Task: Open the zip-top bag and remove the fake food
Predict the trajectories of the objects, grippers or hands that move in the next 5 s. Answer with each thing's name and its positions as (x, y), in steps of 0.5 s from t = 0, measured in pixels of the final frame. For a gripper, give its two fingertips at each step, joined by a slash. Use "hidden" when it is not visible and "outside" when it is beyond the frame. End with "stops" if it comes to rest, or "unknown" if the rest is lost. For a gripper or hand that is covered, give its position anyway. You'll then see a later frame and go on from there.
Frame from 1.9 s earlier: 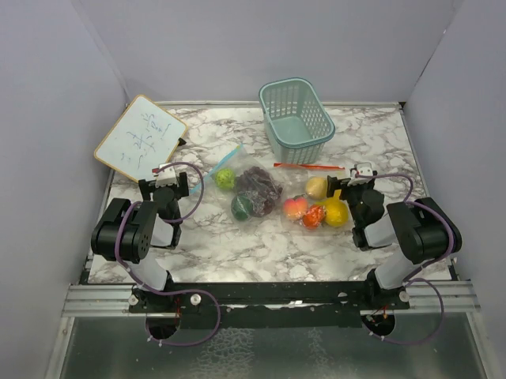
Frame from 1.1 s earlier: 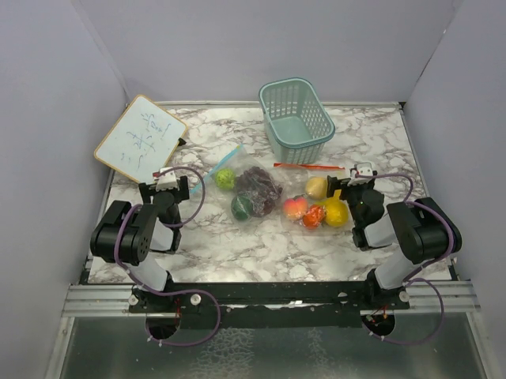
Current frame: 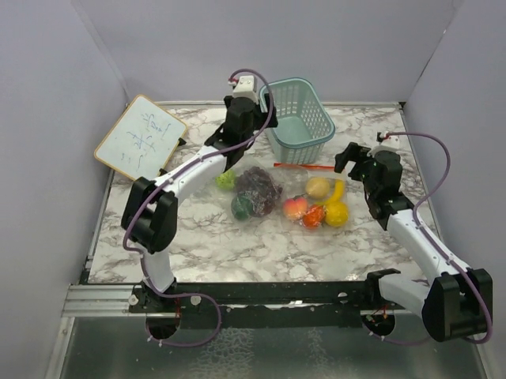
teal plastic basket: (296, 121) (296, 121) (301, 122) (319, 128) (330, 132) (326, 132) (325, 132) (330, 132) (343, 131) (370, 132) (378, 131)
red-zip bag with yellow and orange fake fruit: (313, 198) (313, 198) (313, 199) (316, 204) (319, 208) stops
robot's left gripper: (248, 111)/(274, 110) (259, 121)/(275, 118) (269, 121)/(272, 121) (287, 123)/(290, 123) (282, 133)/(303, 131) (215, 153)/(237, 146) (203, 169)/(225, 163) (201, 172)/(223, 165) (201, 173)/(222, 166) (204, 173)/(225, 167) (205, 172)/(228, 166)
robot's right gripper: (338, 155)/(364, 162) (338, 161)/(364, 168) (338, 162)/(364, 168) (339, 162)/(365, 169) (334, 158)/(352, 159) (301, 131)/(321, 130) (288, 124)/(305, 124) (293, 129)/(302, 129) (309, 126)/(312, 126) (342, 127)/(345, 127) (340, 125)/(357, 122)

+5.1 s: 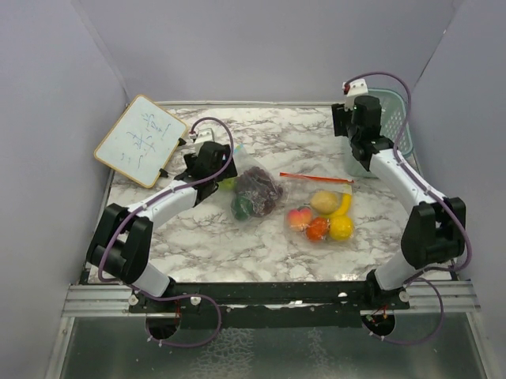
blue-zip bag with green and purple fake food: (244, 186) (244, 186) (244, 181) (243, 173) (242, 164) (239, 162) (235, 161) (232, 161) (231, 161) (235, 162) (245, 165)
robot's left gripper: (205, 172)/(230, 166) (192, 188)/(216, 177) (193, 193)/(206, 180) (208, 175)/(208, 175) (226, 141)/(227, 141) (226, 156)/(226, 156) (211, 152)/(211, 152) (206, 154)/(207, 154) (205, 153)/(205, 153) (201, 153)/(207, 153) (207, 140)/(229, 145)
robot's right gripper: (341, 121)/(361, 117) (291, 138)/(310, 129) (285, 175)/(304, 167) (289, 174)/(307, 167) (294, 174)/(313, 167) (300, 170)/(303, 169) (276, 179)/(292, 167) (267, 151)/(280, 132) (261, 152)/(265, 140) (265, 150)/(265, 149) (275, 156)/(275, 155)

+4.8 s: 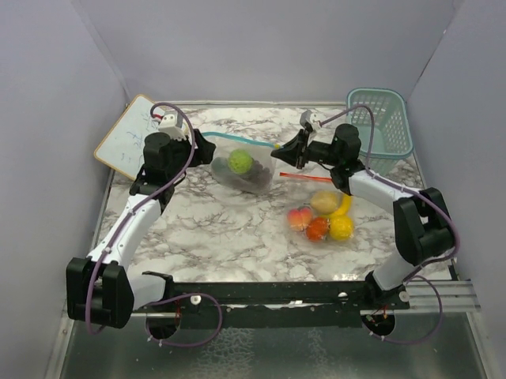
blue-zip bag with green and purple fake food: (241, 163) (252, 168) (257, 177) (256, 181) (258, 185) (259, 190) (258, 191) (257, 191) (257, 193) stops
robot's left gripper: (195, 147)/(215, 146) (225, 129)/(245, 144) (267, 136)/(270, 157) (282, 167)/(281, 172) (283, 174)/(283, 174) (284, 178)/(284, 178) (280, 173)/(280, 174) (278, 171)/(278, 172) (278, 173)/(278, 174) (278, 173)/(278, 174) (287, 162)/(286, 175)
robot's right gripper: (272, 154)/(272, 153) (277, 160)/(277, 159) (280, 169)/(280, 168) (280, 171)/(280, 170) (283, 175)/(286, 165) (284, 180)/(291, 160) (286, 180)/(290, 170) (285, 190)/(288, 178) (286, 185)/(288, 177) (287, 178)/(288, 176) (288, 180)/(289, 179)

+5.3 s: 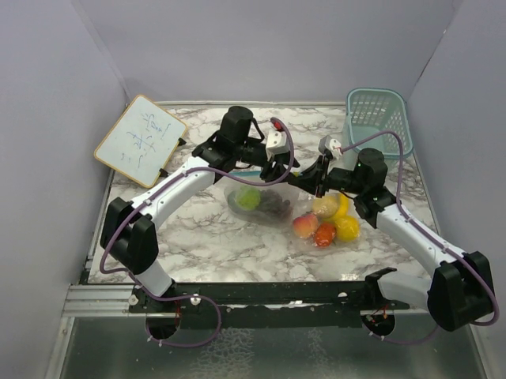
robot's left gripper: (300, 167)/(298, 179) (299, 173)/(299, 174) (295, 173)/(295, 174) (279, 170)/(279, 171) (281, 171)/(281, 171) (281, 171)/(281, 172) (283, 170)/(283, 170) (278, 167)/(278, 168) (277, 166)/(277, 167) (278, 163)/(278, 164) (280, 162)/(280, 163)
robot's right gripper: (289, 181)/(289, 180) (291, 180)/(291, 179) (294, 181)/(294, 180) (294, 180)/(298, 172) (286, 179)/(290, 170) (283, 171)/(284, 170) (288, 169)/(288, 167) (299, 160)/(301, 157) (292, 157)/(298, 154) (287, 161)/(290, 167) (284, 161)/(286, 167)

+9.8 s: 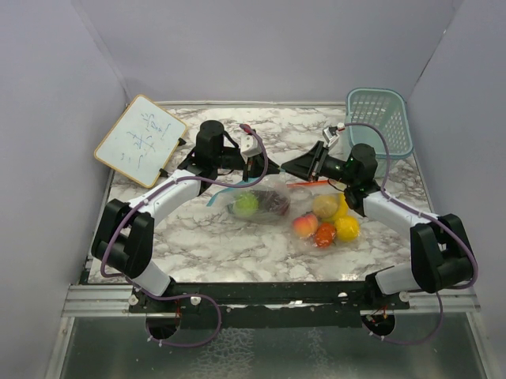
blue-zip bag with green and purple fake food: (252, 199) (252, 199) (252, 199) (253, 199) (252, 198) (251, 197) (251, 198) (251, 198) (256, 196) (262, 195) (267, 193)
red-zip bag with yellow and orange fake fruit: (323, 216) (323, 216) (323, 216) (323, 216) (323, 216) (323, 216) (323, 216) (323, 216) (328, 216) (332, 217) (336, 217)
robot's right gripper: (282, 166)/(282, 169) (281, 168)/(281, 170) (281, 170)/(282, 170) (282, 172)/(282, 172) (289, 170)/(289, 170) (285, 169)/(293, 157) (273, 189)/(276, 175) (263, 188)/(263, 187) (270, 182)/(270, 181) (279, 176)/(279, 176) (284, 176)/(287, 168)

